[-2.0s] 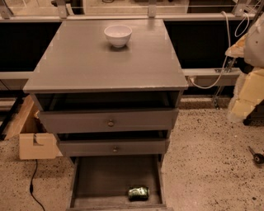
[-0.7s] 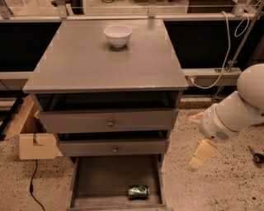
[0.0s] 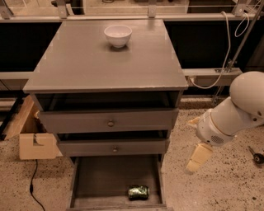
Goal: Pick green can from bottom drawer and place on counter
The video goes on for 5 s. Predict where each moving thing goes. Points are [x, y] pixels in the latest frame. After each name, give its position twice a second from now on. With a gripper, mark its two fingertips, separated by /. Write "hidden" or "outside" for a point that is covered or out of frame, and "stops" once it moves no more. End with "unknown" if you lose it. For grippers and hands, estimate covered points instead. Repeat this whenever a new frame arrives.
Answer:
robot gripper: [189, 172]/[187, 123] [182, 183]/[180, 137] [175, 194]/[173, 150] [168, 200]/[166, 160] [165, 200]/[164, 161] [158, 202]/[156, 166] [151, 204]/[148, 171] [148, 203]/[147, 171] [146, 202]/[145, 171] [143, 201]/[144, 171] [141, 200]/[142, 175]

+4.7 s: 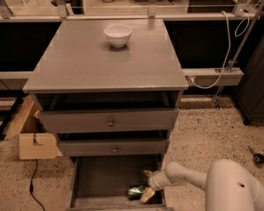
green can: [139, 192] [139, 192] [139, 191] [141, 189] [148, 184] [158, 180] [161, 177] [165, 173] [175, 162] [178, 151] [185, 137]
robot gripper: [142, 201]/[144, 171] [140, 199]/[141, 176] [138, 197]/[139, 181] [141, 195]/[142, 180] [149, 192]/[148, 177] [160, 188]/[156, 171] [163, 185]/[159, 168] [168, 182]/[164, 163] [177, 171]/[174, 151] [180, 162]/[178, 140] [187, 148]/[184, 126]

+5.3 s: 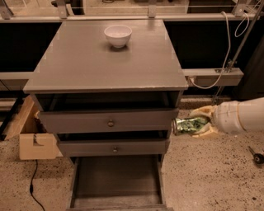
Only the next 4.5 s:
green can: [191, 126] [192, 100] [186, 87] [177, 75] [163, 60] [158, 58] [153, 59] [149, 56] stops
robot gripper: [193, 136]/[190, 115] [193, 110]/[191, 90] [186, 97]/[185, 77] [177, 86]/[177, 65] [164, 70]/[165, 49] [157, 66]/[162, 48] [152, 67]/[158, 49] [148, 64]/[155, 48] [147, 63]/[156, 43] [147, 64]/[158, 36]

